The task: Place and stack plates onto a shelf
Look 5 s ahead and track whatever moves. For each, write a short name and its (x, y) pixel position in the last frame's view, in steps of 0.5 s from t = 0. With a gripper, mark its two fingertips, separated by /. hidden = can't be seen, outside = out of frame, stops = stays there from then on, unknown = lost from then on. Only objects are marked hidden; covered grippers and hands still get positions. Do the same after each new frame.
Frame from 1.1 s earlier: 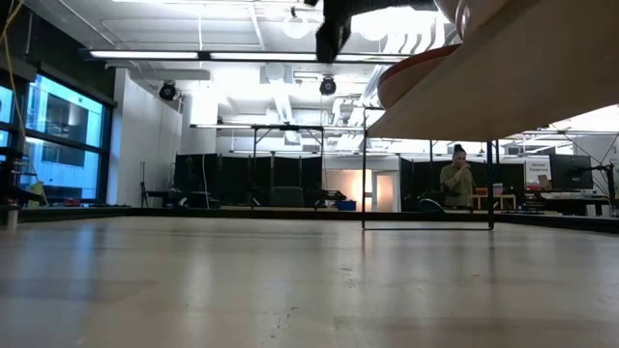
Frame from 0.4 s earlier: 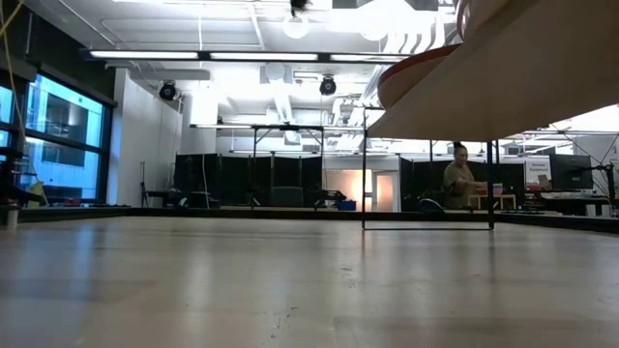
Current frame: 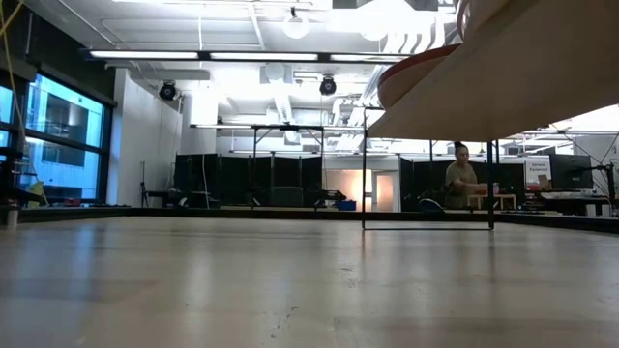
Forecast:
robot's left gripper: outside outside outside outside (172, 22)/(172, 22) (167, 64)/(167, 64) (162, 97)/(162, 97) stops
robot's right gripper: (478, 3)/(478, 3) outside outside outside outside outside outside outside (526, 2)/(526, 2) (509, 22)/(509, 22) (506, 42)/(506, 42)

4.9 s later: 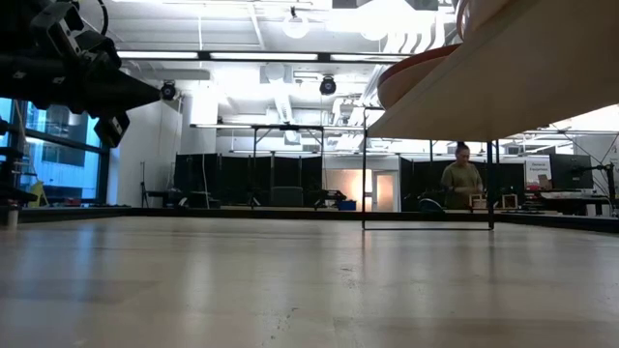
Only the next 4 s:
robot's left gripper: (162, 97)/(162, 97) (162, 97)/(162, 97) (162, 97)/(162, 97) (161, 94)/(161, 94) (158, 78)/(158, 78) stops
robot's right gripper: (507, 36)/(507, 36) (504, 46)/(504, 46) (503, 59)/(503, 59) stops

